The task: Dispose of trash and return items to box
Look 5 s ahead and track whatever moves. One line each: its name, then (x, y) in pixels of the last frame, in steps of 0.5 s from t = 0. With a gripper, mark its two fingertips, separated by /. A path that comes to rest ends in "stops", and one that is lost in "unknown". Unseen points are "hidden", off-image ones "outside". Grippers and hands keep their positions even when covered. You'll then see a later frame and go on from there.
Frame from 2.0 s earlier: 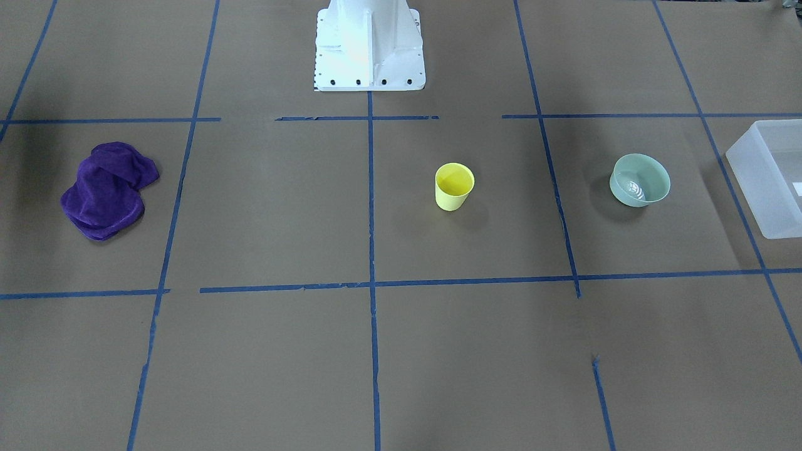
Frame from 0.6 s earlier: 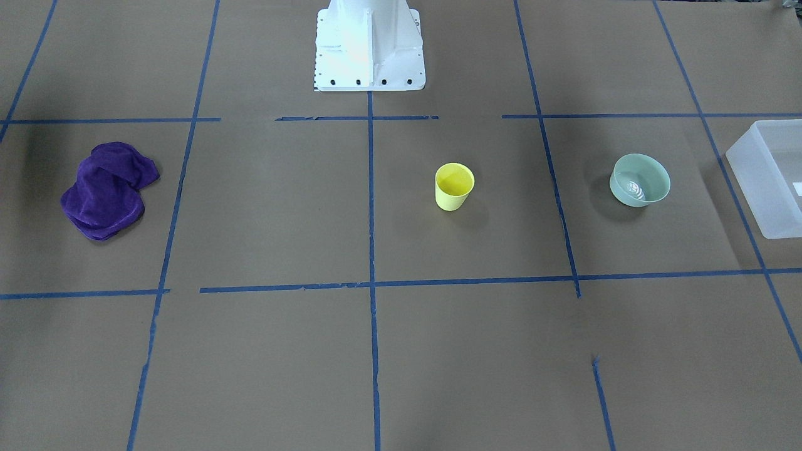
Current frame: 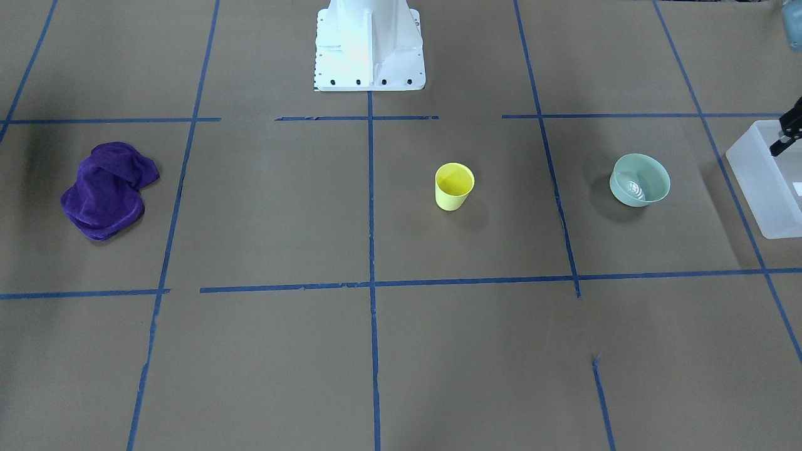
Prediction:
yellow cup: (454, 187) (454, 187) (454, 187) (454, 187) (454, 187) (454, 187) (456, 187) (522, 183) (626, 181) (769, 181) (781, 176)
robot's left gripper: outside/(774, 154) (672, 173)/(629, 160) (531, 174)/(489, 173) (494, 176)/(452, 178) (491, 181)/(453, 183) (481, 186)/(454, 187) (468, 187)/(460, 187) (484, 184)/(482, 184) (639, 188)/(637, 188) outside outside

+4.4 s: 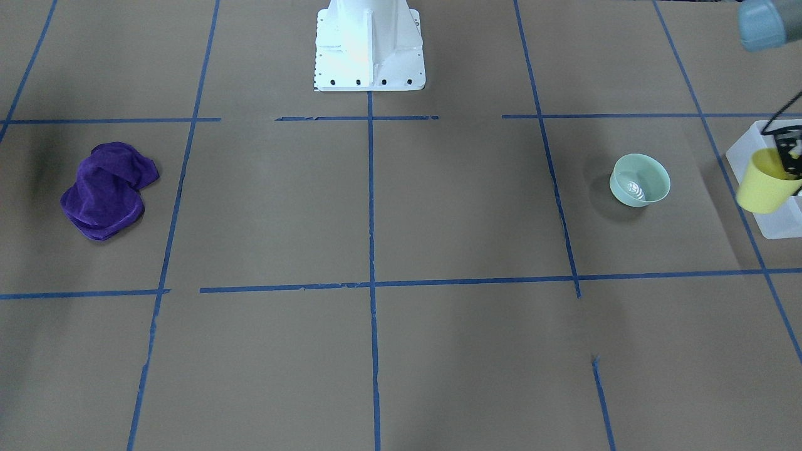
yellow cup: (767, 182) (778, 177) (790, 173) (799, 169) (794, 167) stops
robot's left gripper: (785, 192)/(783, 192) outside outside outside outside outside/(790, 171) outside/(795, 176) outside/(781, 188) (770, 203)/(729, 191) (715, 207)/(675, 196) (699, 209)/(658, 199)
robot's right gripper: outside outside outside outside outside (22, 189)/outside (87, 177)/(39, 182) (109, 172)/(65, 171) (116, 174)/(79, 171) (90, 169)/(88, 169) outside

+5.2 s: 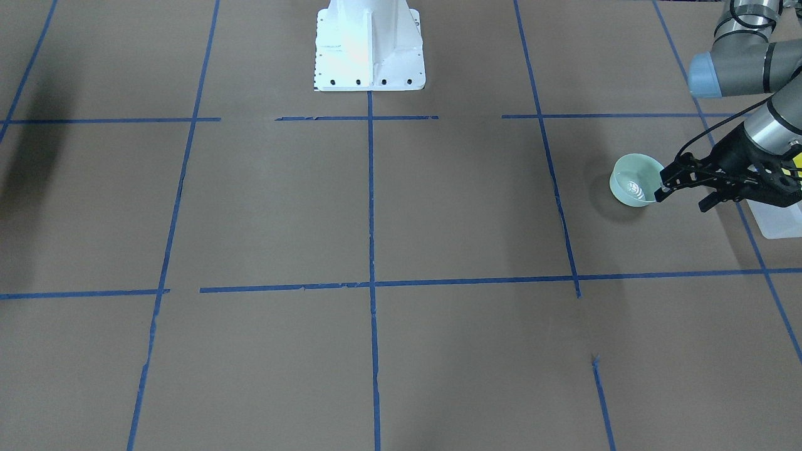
pale green bowl: (639, 180) (639, 180) (639, 180) (639, 180) (640, 180) (674, 177) (709, 173) (727, 172) hidden hidden hidden
robot's left gripper: (697, 209)/(656, 199) (712, 209)/(670, 203) (720, 195)/(678, 192) (692, 187)/(652, 182) (672, 185)/(640, 180) (651, 184)/(649, 184) (673, 181)/(671, 181) outside outside outside outside

